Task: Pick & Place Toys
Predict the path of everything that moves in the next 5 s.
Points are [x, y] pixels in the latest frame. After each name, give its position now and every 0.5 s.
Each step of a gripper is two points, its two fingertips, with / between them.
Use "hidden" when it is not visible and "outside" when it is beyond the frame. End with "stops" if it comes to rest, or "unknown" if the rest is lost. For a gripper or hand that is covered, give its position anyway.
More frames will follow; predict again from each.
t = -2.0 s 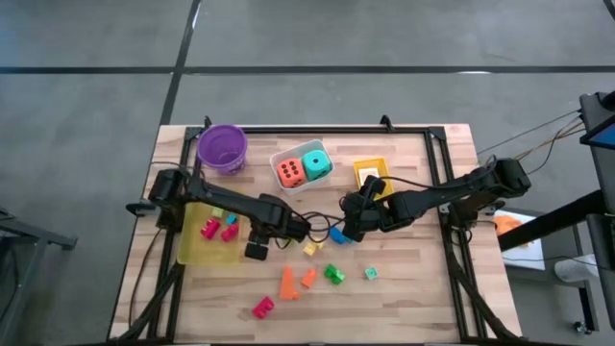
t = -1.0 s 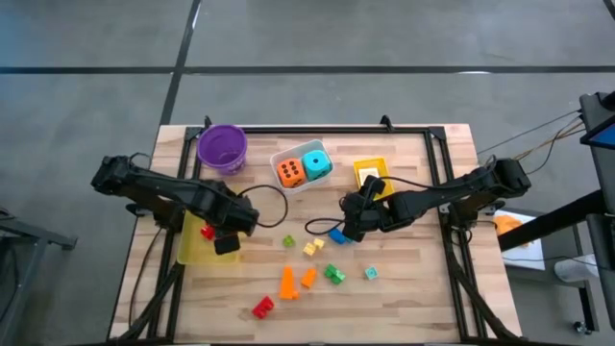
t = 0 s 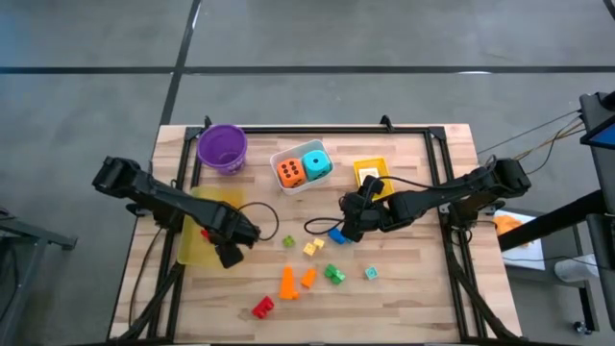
robot's left gripper: [220, 240]/[223, 247] [220, 243]/[222, 250] [224, 242]/[224, 250] [226, 241]/[227, 251] [227, 241]/[228, 252] [221, 241]/[222, 252] [225, 241]/[226, 252] [228, 235]/[230, 247] [256, 231]/[257, 254] [269, 229]/[268, 253] [271, 225]/[271, 249]
robot's right gripper: [344, 208]/[350, 195] [343, 209]/[349, 196] [343, 210]/[348, 196] [343, 210]/[348, 196] [342, 210]/[348, 197] [342, 210]/[348, 197] [342, 210]/[348, 197] [342, 210]/[348, 197] [348, 219]/[352, 205] [363, 252]/[368, 239] [368, 271]/[378, 261]

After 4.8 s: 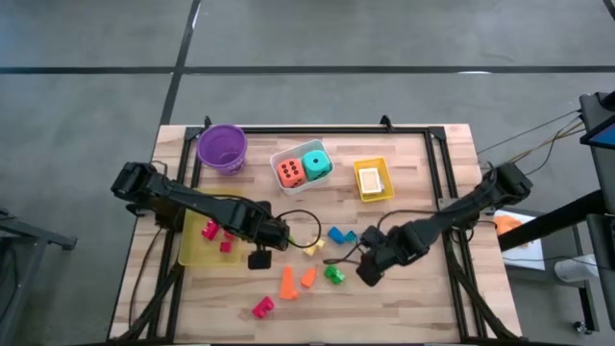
light turquoise block: hidden hidden hidden hidden hidden [333, 268] [324, 267] [314, 267] [306, 266] [305, 267] hidden
robot's left gripper: [269, 228]/[269, 251] [271, 224]/[270, 248] [270, 224]/[269, 247] [270, 224]/[269, 247] [273, 225]/[272, 248] [297, 226]/[294, 244] [312, 246]/[307, 261] [311, 259]/[305, 275] [313, 265]/[306, 280] [313, 266]/[306, 279] [312, 269]/[309, 275]
robot's right gripper: [367, 264]/[376, 254] [365, 276]/[374, 266] [369, 275]/[378, 264] [371, 275]/[376, 268] [367, 271]/[371, 265] [335, 272]/[336, 263] [318, 275]/[318, 266] [311, 275]/[309, 267] [307, 269]/[305, 261] stops

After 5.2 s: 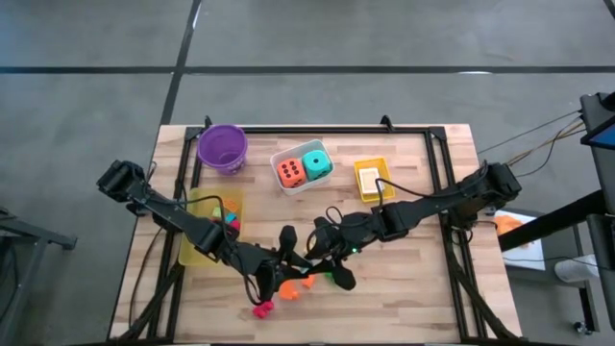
light turquoise block: hidden hidden [270, 236] hidden hidden hidden hidden hidden hidden hidden [232, 234]
robot's left gripper: [312, 269]/[309, 275] [306, 265]/[304, 271] [281, 239]/[280, 246] [241, 210]/[243, 215] [220, 209]/[224, 214] [225, 224]/[228, 228] [227, 226]/[231, 230] [228, 226]/[231, 231] [226, 226]/[233, 234] [223, 226]/[234, 239] [241, 228]/[250, 240]
robot's right gripper: [306, 271]/[303, 263] [304, 273]/[299, 248] [310, 261]/[311, 236] [319, 256]/[321, 232] [326, 255]/[329, 232] [326, 256]/[330, 233] [326, 257]/[330, 234] [327, 257]/[330, 234] [328, 257]/[331, 234] [328, 257]/[331, 234] [342, 244]/[352, 224]

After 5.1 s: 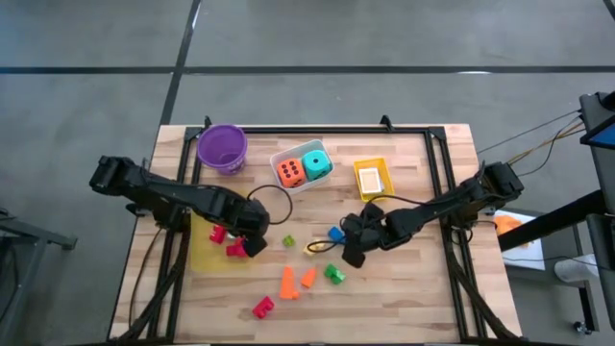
dark teal block: hidden hidden hidden [351, 237] [350, 237] [347, 244] [334, 257] [320, 262] [315, 264] [312, 269] [311, 273]
robot's left gripper: [246, 228]/[254, 239] [250, 227]/[257, 238] [254, 225]/[261, 236] [254, 225]/[261, 236] [254, 225]/[261, 235] [265, 219]/[269, 232] [293, 236]/[291, 252] [305, 256]/[301, 267] [315, 262]/[310, 271] [316, 264]/[312, 273] [315, 271]/[313, 274]
robot's right gripper: [344, 244]/[353, 224] [351, 245]/[361, 226] [347, 241]/[358, 223] [344, 243]/[356, 225] [350, 241]/[355, 233] [348, 246]/[351, 239] [332, 265]/[332, 256] [319, 271]/[319, 261] [315, 272]/[314, 262] [310, 276]/[309, 267] [310, 278]/[308, 268]

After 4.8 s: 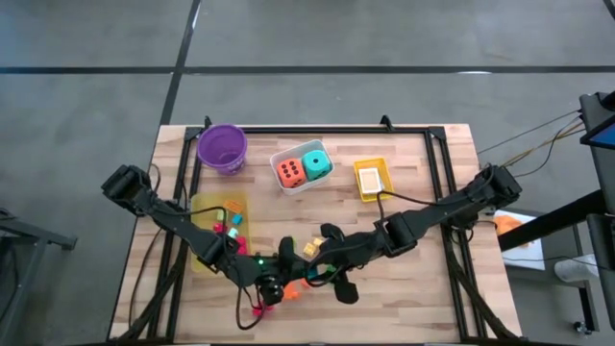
dark teal block: [311, 273] [311, 273] [310, 269] [293, 251] [258, 225] hidden hidden hidden hidden hidden hidden
robot's left gripper: [316, 270]/[313, 274] [315, 270]/[313, 274] [314, 265]/[312, 271] [299, 249]/[299, 256] [257, 217]/[259, 222] [240, 225]/[242, 230] [237, 235]/[238, 240] [240, 249]/[241, 254] [227, 254]/[227, 259] [225, 255]/[226, 260] [220, 258]/[221, 263]
robot's right gripper: [310, 278]/[308, 268] [309, 279]/[306, 262] [307, 273]/[306, 252] [317, 270]/[316, 249] [325, 258]/[326, 238] [330, 251]/[334, 233] stops

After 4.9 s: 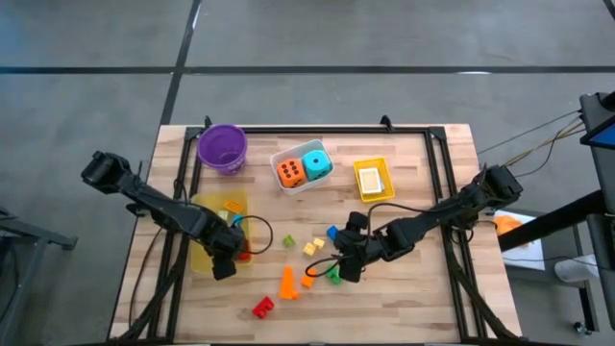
robot's left gripper: [223, 257]/[225, 261] [221, 257]/[222, 262] [222, 257]/[223, 262] [225, 256]/[226, 261] [222, 257]/[225, 268] [219, 249]/[224, 265] [240, 226]/[247, 243] [256, 198]/[268, 211] stops
robot's right gripper: [332, 254]/[335, 236] [332, 255]/[336, 237] [332, 256]/[335, 238] [332, 256]/[335, 238] [332, 256]/[335, 238] [332, 255]/[336, 237] [336, 243]/[345, 229] [327, 244]/[335, 231] [330, 240]/[335, 233] [334, 242]/[339, 233] [334, 242]/[343, 227]

